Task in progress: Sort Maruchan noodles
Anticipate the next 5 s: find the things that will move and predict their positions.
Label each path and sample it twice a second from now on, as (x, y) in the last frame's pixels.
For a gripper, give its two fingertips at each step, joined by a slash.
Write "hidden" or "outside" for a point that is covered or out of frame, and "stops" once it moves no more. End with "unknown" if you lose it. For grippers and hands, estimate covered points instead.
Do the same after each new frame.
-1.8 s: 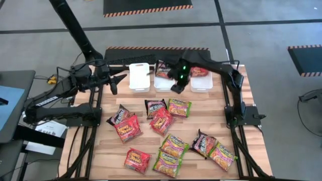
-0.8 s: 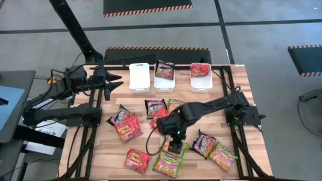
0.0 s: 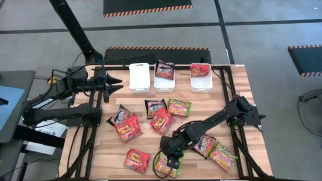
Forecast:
green Maruchan noodle packet: (175, 146) (175, 146) (175, 146) (175, 147) (174, 148) (171, 136) (169, 123) (165, 111) (157, 98) (152, 91) (151, 89)
robot's left gripper: (122, 81)/(123, 85) (122, 82)/(123, 86) (122, 82)/(123, 86) (122, 82)/(123, 86) (122, 82)/(123, 86) (122, 84)/(124, 87) (129, 91)/(131, 94) (136, 90)/(138, 91) (141, 88)/(143, 89) (143, 87)/(146, 88) (147, 88)/(149, 89)
robot's right gripper: (169, 160)/(170, 153) (173, 152)/(175, 146) (174, 150)/(177, 144) (175, 148)/(177, 144) (173, 144)/(173, 144) (172, 139)/(172, 139) (169, 125)/(169, 125) (162, 106)/(162, 106) (155, 94)/(155, 94) (154, 91)/(154, 90) (154, 90)/(154, 90)

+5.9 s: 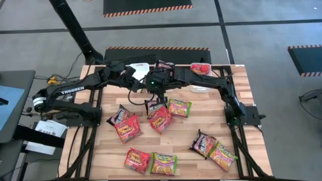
green Maruchan noodle packet: (150, 85) (145, 71) (143, 64) (142, 62) (141, 64) (141, 68) (141, 71) stops
robot's left gripper: (146, 85)/(147, 86) (138, 70)/(139, 71) (137, 66)/(138, 66) (136, 63)/(136, 64) (137, 65)/(137, 65) (135, 65)/(137, 66) (134, 61)/(137, 62) (137, 51)/(139, 52) (139, 57)/(140, 59) (137, 69)/(138, 71) (133, 89)/(134, 92)
robot's right gripper: (155, 88)/(155, 84) (170, 69)/(171, 65) (185, 54)/(186, 50) (184, 54)/(185, 50) (185, 51)/(187, 47) (186, 51)/(187, 47) (185, 51)/(187, 47) (190, 56)/(192, 52) (187, 71)/(187, 67) (183, 79)/(183, 75) (181, 88)/(180, 84)

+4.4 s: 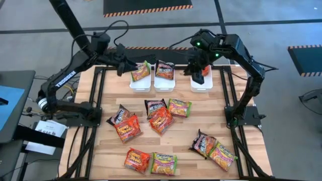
robot's left gripper: (138, 65)/(138, 68) (135, 86)/(135, 88) (125, 98)/(127, 102) (122, 103)/(123, 107) (121, 101)/(122, 106) (120, 94)/(122, 99) stops
robot's right gripper: (184, 76)/(184, 73) (181, 86)/(180, 82) (180, 94)/(179, 90) (175, 109)/(174, 105) (165, 124)/(165, 121) (156, 123)/(156, 119) (152, 120)/(153, 116) (158, 119)/(158, 109) (162, 120)/(161, 110) (163, 121)/(163, 112) (161, 124)/(161, 114)

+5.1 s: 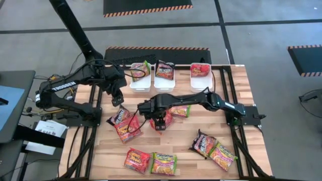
red Saucy Noods packet: (162, 121) (162, 121) (162, 121) (162, 121) (162, 122) (162, 122) (162, 121) (164, 120) (168, 115) (177, 101) (188, 86)
robot's right gripper: (160, 123)/(160, 114) (160, 124)/(160, 114) (165, 124)/(166, 114) (171, 125)/(171, 116) (169, 124)/(170, 114) (164, 127)/(164, 117) (164, 124)/(165, 117) (166, 123)/(166, 123) (170, 115)/(170, 115) (178, 95)/(178, 95) (189, 70)/(189, 70)

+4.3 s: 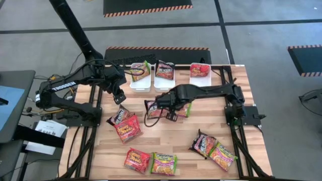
red Saucy Noods packet: (173, 107) (184, 92) (194, 78) (201, 69) (201, 71) (201, 72) (201, 72) (201, 73) stops
robot's right gripper: (175, 104)/(175, 104) (184, 79)/(184, 79) (199, 69)/(199, 69) (203, 68)/(203, 68) (201, 71)/(201, 71) (202, 72)/(202, 72) (202, 72)/(203, 71) (201, 73)/(204, 70) (198, 72)/(202, 68) (194, 75)/(198, 72) (198, 76)/(201, 73)

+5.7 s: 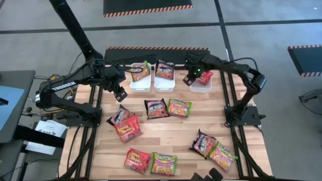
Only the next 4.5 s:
robot's left gripper: (120, 87)/(123, 91) (120, 87)/(123, 91) (120, 86)/(123, 91) (119, 86)/(123, 91) (120, 90)/(123, 94) (120, 97)/(123, 101) (120, 105)/(121, 110) (119, 107)/(121, 113) (119, 109)/(121, 115) (120, 110)/(121, 116)
robot's right gripper: (190, 79)/(193, 76) (194, 81)/(197, 78) (194, 81)/(197, 78) (193, 79)/(195, 77) (191, 88)/(194, 85) (187, 97)/(189, 94) (185, 112)/(188, 109) (180, 129)/(182, 125) (170, 148)/(171, 140) (165, 159)/(165, 151)

